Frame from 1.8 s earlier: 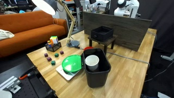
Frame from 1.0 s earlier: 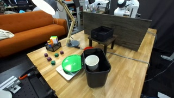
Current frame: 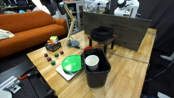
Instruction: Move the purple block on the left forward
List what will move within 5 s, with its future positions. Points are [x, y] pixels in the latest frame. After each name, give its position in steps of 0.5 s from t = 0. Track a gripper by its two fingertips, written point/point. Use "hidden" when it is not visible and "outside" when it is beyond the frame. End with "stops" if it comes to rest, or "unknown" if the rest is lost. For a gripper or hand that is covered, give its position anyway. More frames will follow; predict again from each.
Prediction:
gripper: [65, 13]/[55, 15] [61, 16]/[50, 17] [49, 24]/[37, 24] [49, 26]/[37, 25] [48, 28]/[36, 28] [42, 38]/[30, 35] [40, 42]/[29, 39] [41, 42]/[29, 38] [39, 50]/[28, 46] [39, 57]/[29, 52] [39, 57]/[30, 52]

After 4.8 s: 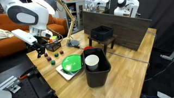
purple block: [49, 59] [49, 59] [49, 59] [49, 59] [49, 59] [49, 59] [49, 59] [47, 59] [42, 58] [42, 55] [51, 55]
gripper: [39, 57]/[30, 52] [42, 59]/[33, 53] [47, 59]/[39, 54] [48, 60]/[41, 56] [50, 60]/[42, 56] [51, 59]/[45, 55] [49, 60]/[46, 58] [48, 59]/[46, 58] [41, 60]/[39, 58] [42, 55]/[40, 53] [50, 55]/[49, 53]

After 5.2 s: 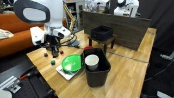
purple block: [55, 56] [59, 59] [59, 59] [61, 57] [67, 51] [71, 45] [74, 45] [76, 46] [78, 48] [79, 49] [79, 49]
gripper: [55, 57]/[54, 55] [60, 61]/[58, 58] [60, 60]/[58, 58] [61, 60]/[59, 57] [68, 52]/[66, 50] [73, 45]/[71, 44] [75, 43]/[73, 43] [77, 47]/[74, 46] [79, 49]/[76, 48] [80, 50]/[76, 48] [80, 50]/[76, 48]

